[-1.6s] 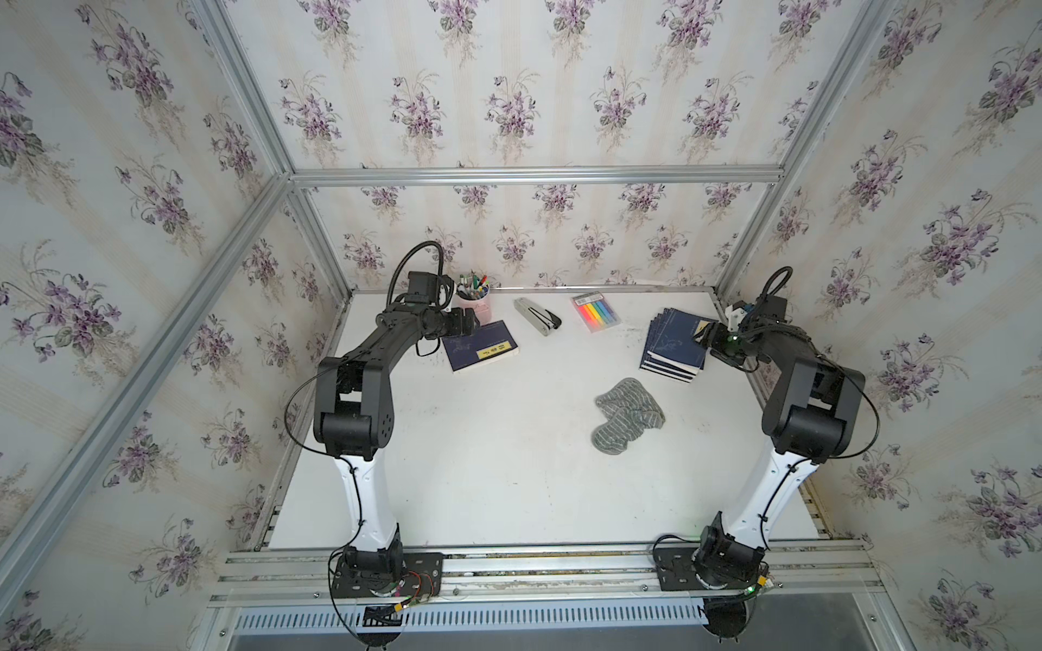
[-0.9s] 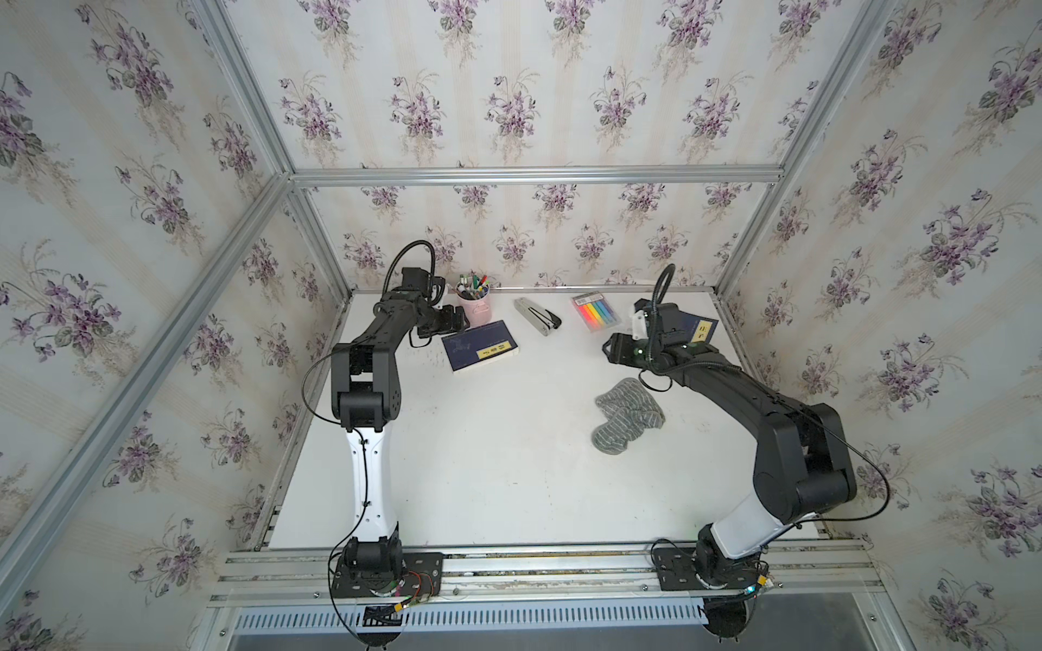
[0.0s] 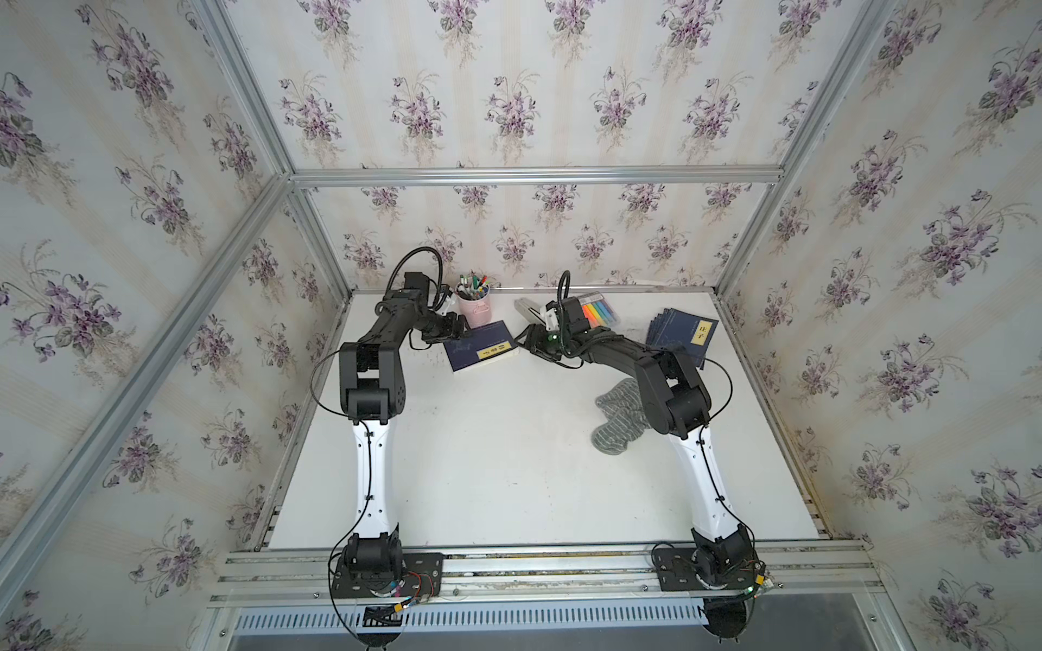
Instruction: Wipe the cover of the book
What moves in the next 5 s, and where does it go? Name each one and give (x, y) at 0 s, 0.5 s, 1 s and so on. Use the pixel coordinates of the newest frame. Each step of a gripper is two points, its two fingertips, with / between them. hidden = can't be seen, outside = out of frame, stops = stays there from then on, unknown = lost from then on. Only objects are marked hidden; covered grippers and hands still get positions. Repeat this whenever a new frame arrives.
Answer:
dark blue book with yellow label: (480, 345) (480, 346) (480, 346) (480, 347) (482, 348) (495, 367) (520, 402) (542, 431) stops
robot's left gripper: (453, 337)/(473, 334) (474, 368)/(492, 363) (453, 344)/(477, 340) (444, 341)/(469, 336) (451, 342)/(476, 338) (474, 376)/(494, 372) (504, 429)/(525, 428) (519, 422)/(540, 422) (520, 405)/(541, 409) stops
robot's right gripper: (515, 340)/(530, 348) (513, 347)/(528, 355) (510, 349)/(525, 356) (506, 351)/(521, 358) (501, 349)/(515, 356) (500, 362)/(512, 365) (531, 408)/(541, 409) (574, 402)/(603, 400) (624, 409)/(661, 412) (610, 401)/(642, 405) (613, 415)/(635, 419)

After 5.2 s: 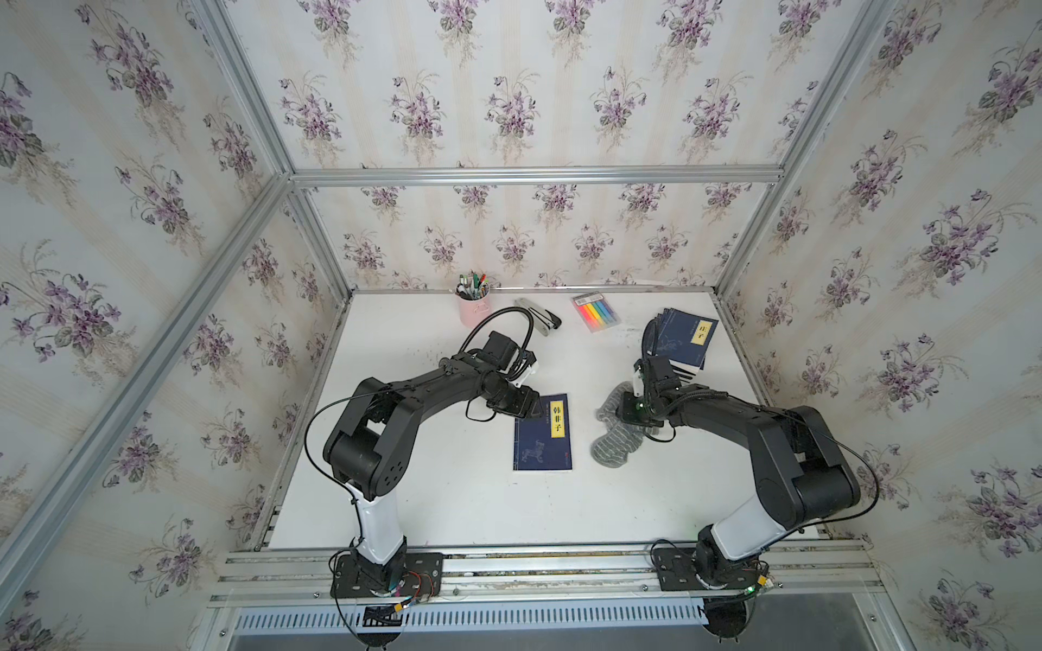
grey striped cloth: (620, 426) (590, 430) (562, 442) (543, 459) (534, 467) (552, 467) (554, 453) (557, 439) (539, 430) (550, 423) (524, 422)
robot's left gripper: (524, 410)/(543, 414) (528, 414)/(541, 417) (537, 412)/(539, 413) (537, 412)/(537, 412) (539, 413)/(539, 413) (539, 413)/(539, 413) (539, 413)/(539, 413) (538, 413)/(538, 413) (531, 411)/(531, 411) (527, 409)/(527, 409) (516, 406)/(516, 406)
robot's right gripper: (617, 417)/(628, 419) (605, 408)/(606, 408) (552, 421)/(553, 421) (551, 446)/(552, 446) (528, 450)/(529, 450) (546, 451)/(547, 451) (521, 455)/(522, 455) (557, 422)/(558, 422) (534, 411)/(535, 411) (552, 406)/(552, 406) (517, 405)/(518, 405)

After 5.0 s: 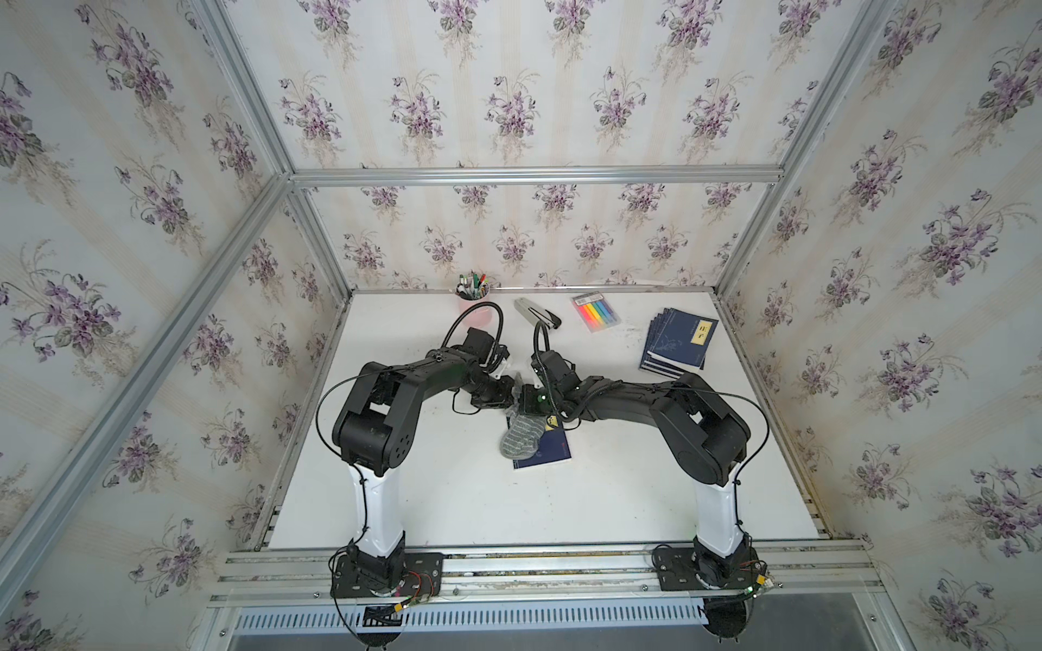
dark blue book with yellow label: (536, 426) (536, 426) (536, 426) (536, 426) (536, 426) (536, 426) (534, 422) (531, 415) (528, 407) (539, 392) (549, 380)
grey striped cloth: (524, 422) (524, 426) (529, 428) (577, 414) (605, 403) stops
robot's left gripper: (516, 406)/(516, 406) (512, 405)/(512, 405) (512, 405)/(512, 405) (512, 405)/(512, 405) (492, 401)/(511, 401) (496, 437)/(517, 436) (511, 428)/(524, 424) (521, 425)/(526, 423) (526, 420)/(527, 420) (536, 394)/(537, 394) (544, 389)/(544, 388)
robot's right gripper: (517, 405)/(518, 405) (539, 407)/(539, 407) (516, 413)/(517, 413) (582, 403)/(582, 403) (591, 380)/(615, 381) (555, 431)/(569, 430) (553, 438)/(559, 438) (546, 436)/(552, 436) (540, 433)/(556, 434) (552, 408)/(570, 410) (556, 393)/(568, 395)

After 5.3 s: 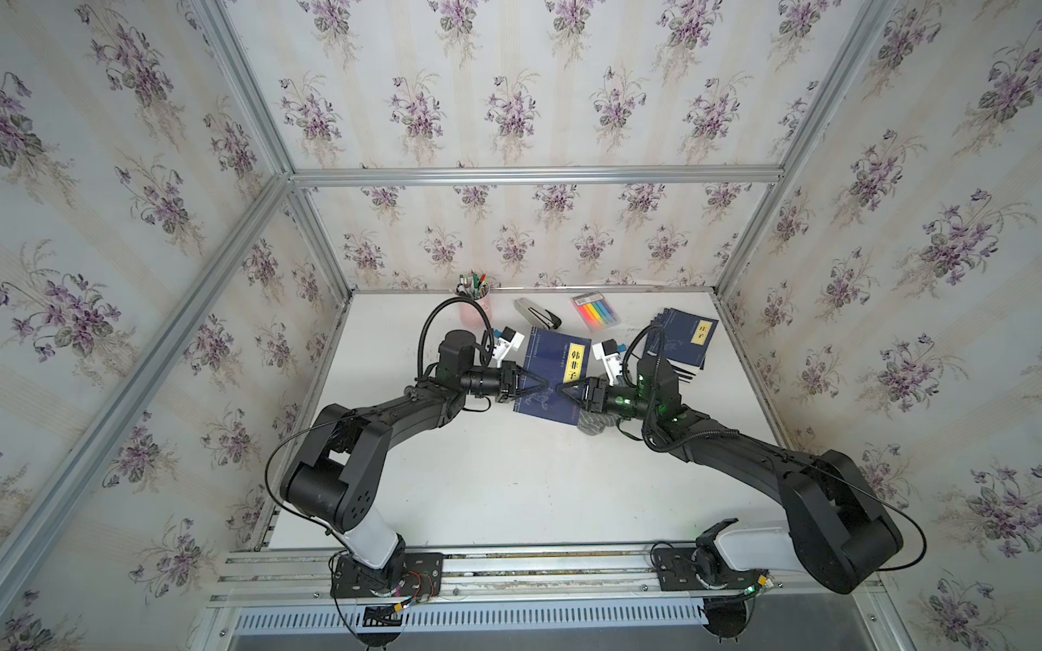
dark blue book with yellow label: (552, 376) (565, 358) (639, 323) (674, 330) (682, 337) stops
robot's left gripper: (547, 385)/(548, 385) (542, 386)/(555, 381) (504, 395)/(529, 398) (480, 400)/(510, 404) (478, 402)/(508, 405) (478, 403)/(508, 406) (469, 399)/(503, 403) (408, 382)/(445, 377) (390, 381)/(429, 377) stops
robot's right gripper: (557, 389)/(564, 391) (567, 375)/(568, 375) (642, 325)/(643, 326) (691, 338)/(692, 339) (694, 347)/(696, 349) (694, 343)/(703, 351) (709, 341)/(728, 354) (701, 363)/(725, 373) (701, 363)/(727, 372) (668, 381)/(699, 386) (660, 369)/(693, 371)

